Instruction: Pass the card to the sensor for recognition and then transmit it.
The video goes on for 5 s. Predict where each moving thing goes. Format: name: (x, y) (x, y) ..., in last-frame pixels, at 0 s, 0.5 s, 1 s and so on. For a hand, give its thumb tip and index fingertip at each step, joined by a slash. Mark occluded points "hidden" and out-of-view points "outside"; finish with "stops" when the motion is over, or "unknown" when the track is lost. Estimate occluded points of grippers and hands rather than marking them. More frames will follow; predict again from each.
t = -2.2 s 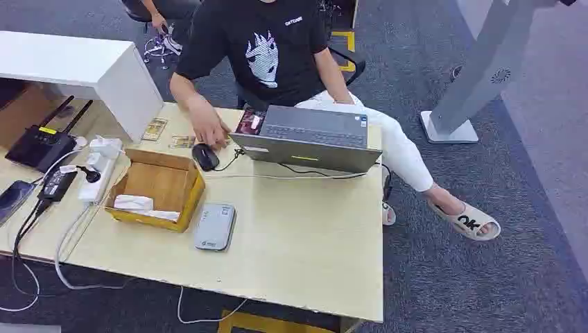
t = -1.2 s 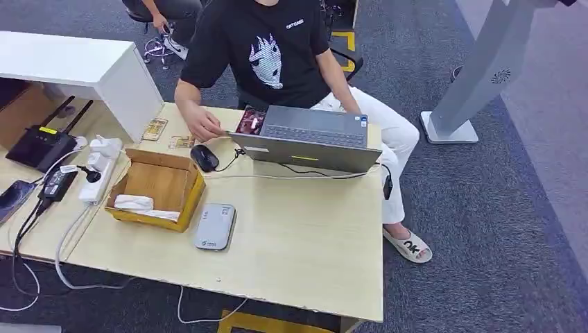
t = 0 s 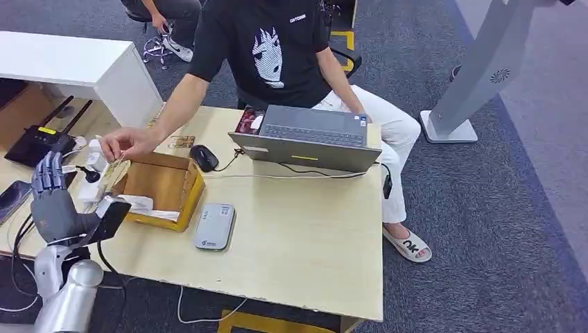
gold card: (114, 174) (116, 184) (119, 193) (150, 186) (180, 181) (198, 192) (205, 200) (211, 206) (190, 191) (151, 160) (123, 134)
robot hand: (108, 198)/(58, 154) (115, 201)/(99, 180) (108, 200)/(97, 191) (138, 190)/(131, 182) (168, 183)/(165, 174) (188, 194)/(184, 182) (196, 202)/(192, 190) (202, 208)/(197, 195) (178, 192)/(173, 181) (135, 163)/(130, 153) (102, 140)/(90, 124)
human hand on the left: (124, 155)/(111, 160) (130, 166)/(118, 173) (150, 145)/(139, 149) (180, 144)/(170, 149) (204, 143)/(196, 149) (204, 143)/(196, 150) (205, 143)/(196, 151) (205, 143)/(197, 152) (181, 140)/(177, 152) (140, 133)/(143, 152) (106, 126)/(114, 150)
human hand on the right: (358, 120)/(369, 126) (356, 120)/(367, 126) (356, 120)/(367, 126) (310, 56)/(314, 56) (272, 5)/(269, 0) (269, 4)/(262, 0) (280, 8)/(276, 7) (297, 13)/(300, 18) (317, 40)/(323, 49) (337, 83)/(346, 92) (354, 118)/(364, 126)

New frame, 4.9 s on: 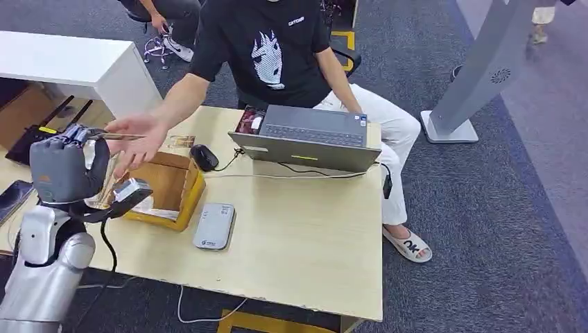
gold card: (120, 136) (131, 127) (187, 117) (202, 125) (209, 128) (210, 130) stops
robot hand: (101, 140)/(95, 132) (107, 141)/(70, 96) (118, 149)/(67, 98) (122, 182)/(74, 132) (105, 239)/(73, 186) (66, 260)/(43, 199) (55, 240)/(31, 183) (65, 228)/(43, 177) (103, 218)/(91, 168) (113, 210)/(107, 175) (111, 202)/(107, 189)
human hand on the left: (107, 128)/(116, 153) (102, 118)/(109, 141) (188, 113)/(210, 123) (204, 120)/(215, 131) (214, 122)/(219, 132) (216, 117)/(217, 126) (213, 105)/(211, 117) (214, 96)/(213, 109) (212, 101)/(211, 113) (172, 139)/(152, 144) (167, 150)/(134, 154)
human hand on the right: (354, 118)/(364, 126) (354, 118)/(364, 126) (354, 118)/(364, 126) (355, 118)/(366, 126) (363, 124)/(375, 132) (372, 132)/(383, 142) (372, 122)/(383, 131) (370, 104)/(383, 111) (370, 103)/(384, 111) (366, 107)/(379, 114) (348, 113)/(358, 121)

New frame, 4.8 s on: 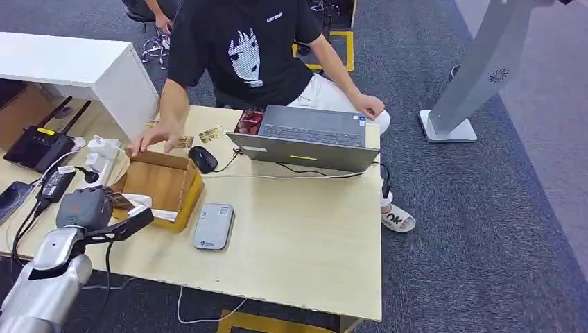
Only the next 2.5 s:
gold card: (118, 199) (119, 200) (116, 166) (104, 131) (112, 113) (134, 118)
robot hand: (110, 202)/(107, 189) (112, 202)/(108, 189) (107, 167)/(101, 155) (95, 134)/(90, 121) (97, 121)/(81, 91) (110, 132)/(76, 75)
human hand on the left: (167, 150)/(134, 154) (167, 151)/(133, 154) (140, 133)/(119, 125) (113, 122)/(101, 127) (116, 116)/(104, 121) (144, 118)/(124, 110)
human hand on the right: (361, 111)/(372, 119) (328, 115)/(337, 123) (334, 116)/(344, 124) stops
bystander's hand: (172, 27)/(167, 33) (170, 26)/(165, 32) (166, 27)/(162, 33) (166, 27)/(161, 34) (159, 25)/(155, 32) (151, 22)/(145, 29)

